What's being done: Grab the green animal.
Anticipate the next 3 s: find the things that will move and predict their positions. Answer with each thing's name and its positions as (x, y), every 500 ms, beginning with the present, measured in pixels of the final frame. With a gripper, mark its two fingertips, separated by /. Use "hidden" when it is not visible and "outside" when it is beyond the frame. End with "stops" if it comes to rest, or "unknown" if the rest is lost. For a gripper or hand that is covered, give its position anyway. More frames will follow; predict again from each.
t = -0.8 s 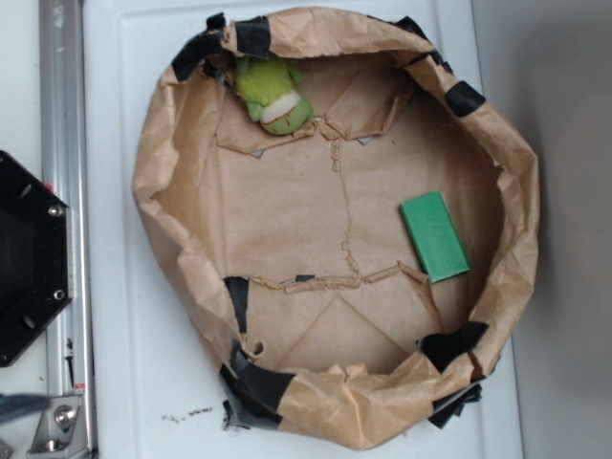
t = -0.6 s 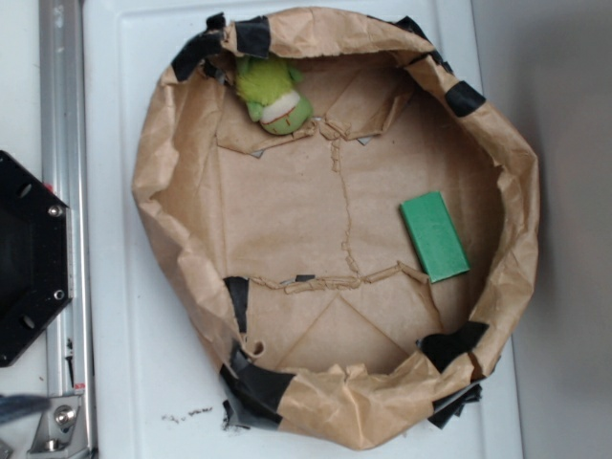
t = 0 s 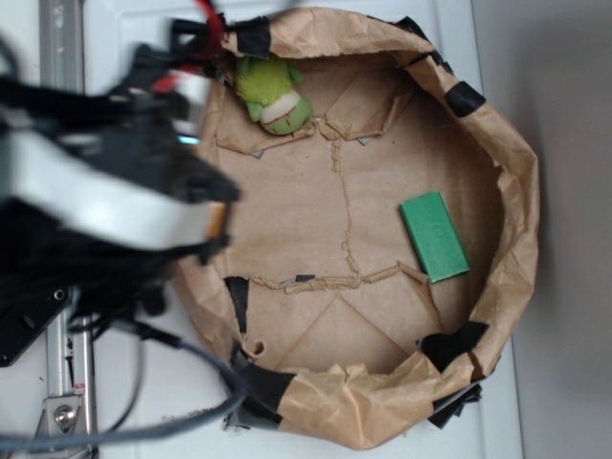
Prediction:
robot's right gripper: (182, 137)/(151, 256) (342, 166)/(291, 245) (329, 126)/(276, 190) (311, 75)/(258, 134) (301, 70)/(252, 124) (288, 92)/(254, 144) (310, 165)/(302, 236)

